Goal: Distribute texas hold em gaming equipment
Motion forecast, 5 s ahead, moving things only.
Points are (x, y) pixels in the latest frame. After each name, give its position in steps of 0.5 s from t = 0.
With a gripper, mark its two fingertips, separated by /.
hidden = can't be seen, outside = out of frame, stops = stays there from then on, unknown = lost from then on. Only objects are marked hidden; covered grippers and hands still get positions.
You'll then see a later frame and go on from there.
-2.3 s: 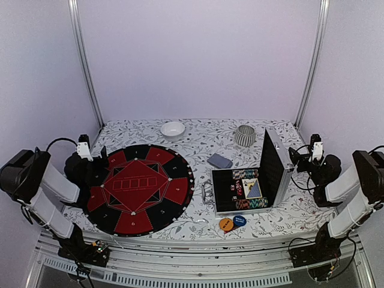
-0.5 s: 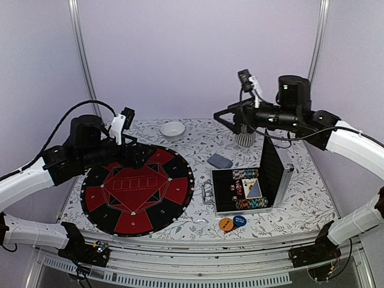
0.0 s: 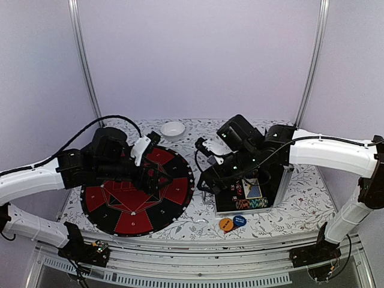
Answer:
clear round dealer button: (201, 224) hidden hidden hidden hidden hidden hidden (154, 156) stops
robot's left gripper: (156, 167)/(172, 181) (194, 217)/(205, 240) (195, 220)/(204, 241) (195, 221)/(202, 237) (198, 222)/(203, 235) (193, 208)/(200, 221) (154, 156)/(165, 163) (149, 153)/(159, 157) (148, 153)/(161, 159) (142, 132)/(160, 139) (144, 153)/(162, 165)
robot's right gripper: (199, 187)/(215, 174) (220, 175)/(240, 164) (230, 178)/(249, 166) (229, 177)/(249, 166) (229, 177)/(248, 165) (230, 175)/(250, 163) (231, 175)/(251, 164) (232, 176)/(251, 164) (230, 178)/(249, 166) (226, 181)/(244, 170) (216, 215)/(233, 204)

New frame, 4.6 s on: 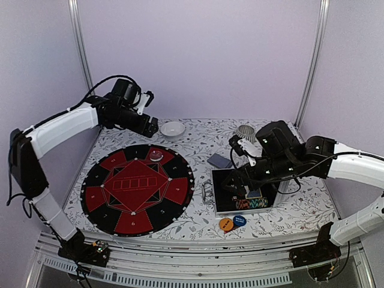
orange big blind button: (226, 224) (226, 224) hidden hidden hidden (225, 224) (224, 223) (222, 222) (220, 221) (208, 211) (171, 180)
robot's left gripper: (138, 124)/(158, 131) (147, 166)/(164, 178) (168, 200)/(179, 205) (180, 217)/(190, 221) (190, 225)/(199, 226) (212, 231)/(218, 231) (215, 229)/(220, 227) (216, 225)/(222, 223) (219, 222)/(219, 221) (207, 213)/(207, 213) (170, 180)/(170, 180)
robot's right gripper: (222, 187)/(239, 177) (217, 224)/(234, 214) (217, 233)/(232, 225) (216, 232)/(230, 224) (224, 231)/(234, 225) (226, 229)/(233, 226) (226, 226)/(232, 224) (224, 226)/(229, 224) (222, 227)/(226, 226) (223, 222)/(228, 219) (216, 196)/(223, 192)

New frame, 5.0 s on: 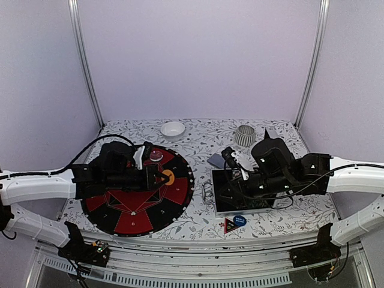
orange big blind button: (167, 178) (170, 188) (173, 199) (176, 209) (176, 209) (203, 220) (216, 226) (224, 230) (224, 229) (223, 226) (223, 226)
blue small blind button: (239, 221) hidden hidden hidden hidden hidden hidden hidden hidden hidden (238, 211)
robot's left gripper: (168, 180)/(168, 180) (161, 195)/(162, 195) (170, 210)/(171, 210) (176, 212)/(176, 212) (176, 211)/(176, 211) (199, 222)/(199, 222) (230, 230)/(230, 230) (227, 231)/(227, 231) (223, 229)/(224, 229) (220, 225)/(222, 225) (218, 223)/(227, 223)
robot's right gripper: (216, 196)/(223, 192) (229, 222)/(245, 214) (231, 223)/(248, 216) (230, 224)/(241, 220) (229, 226)/(239, 222) (230, 220)/(240, 216) (235, 215)/(245, 211) stops

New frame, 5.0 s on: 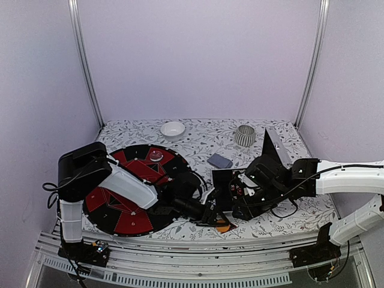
blue small blind button: (238, 211) (237, 210) (228, 201) (215, 192) (210, 190) (207, 188) (179, 166) (122, 162) (102, 168) (96, 176) (97, 177)
robot's left gripper: (218, 223)/(228, 222) (212, 218)/(225, 219) (208, 195)/(217, 196) (201, 192)/(210, 191) (203, 188)/(207, 187) (203, 187)/(204, 187) (182, 168)/(182, 168) (113, 155)/(114, 155) (105, 177)/(106, 176) (96, 175)/(97, 175) (91, 180)/(96, 168)
robot's right gripper: (234, 215)/(244, 211) (233, 214)/(243, 209) (228, 209)/(235, 202) (208, 198)/(213, 185) (203, 197)/(208, 183) (202, 195)/(207, 182) (200, 195)/(213, 166) (202, 173)/(217, 148) (203, 169)/(215, 145) stops

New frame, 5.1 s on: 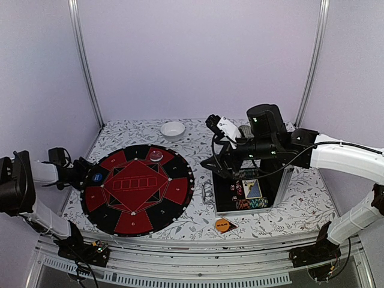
orange big blind button: (223, 226) (223, 226) (223, 226) hidden (223, 226) hidden (201, 172) (187, 169) (184, 171) (156, 199) (157, 212)
robot's left gripper: (86, 181)/(93, 165) (84, 159)/(96, 146) (100, 158)/(113, 149) (120, 166)/(134, 160) (122, 165)/(136, 159) (124, 164)/(138, 159) (170, 165)/(178, 164) (182, 167)/(188, 167) (184, 167)/(185, 167) (154, 194)/(154, 194) (155, 209)/(155, 209)
robot's right gripper: (201, 164)/(215, 142) (199, 200)/(214, 187) (213, 225)/(228, 216) (217, 230)/(233, 220) (220, 226)/(231, 219) (218, 221)/(228, 213) (192, 176)/(201, 164) (182, 176)/(190, 163) (180, 176)/(190, 161) (184, 174)/(203, 150) (187, 175)/(207, 153)

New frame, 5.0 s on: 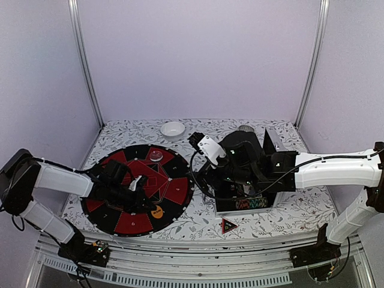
robot's left gripper: (155, 209)/(155, 209) (149, 212)/(158, 208) (137, 188)/(154, 186) (134, 154)/(151, 155) (131, 156)/(148, 156) (130, 157)/(146, 156) stops
robot's right gripper: (187, 175)/(207, 153) (190, 178)/(209, 157) (204, 154)/(226, 142) (218, 154)/(232, 151) (234, 174)/(245, 172) (231, 172)/(240, 170) (231, 173)/(239, 170) (229, 175)/(236, 172) (233, 175)/(240, 173) (229, 175)/(237, 172) (231, 175)/(240, 172)

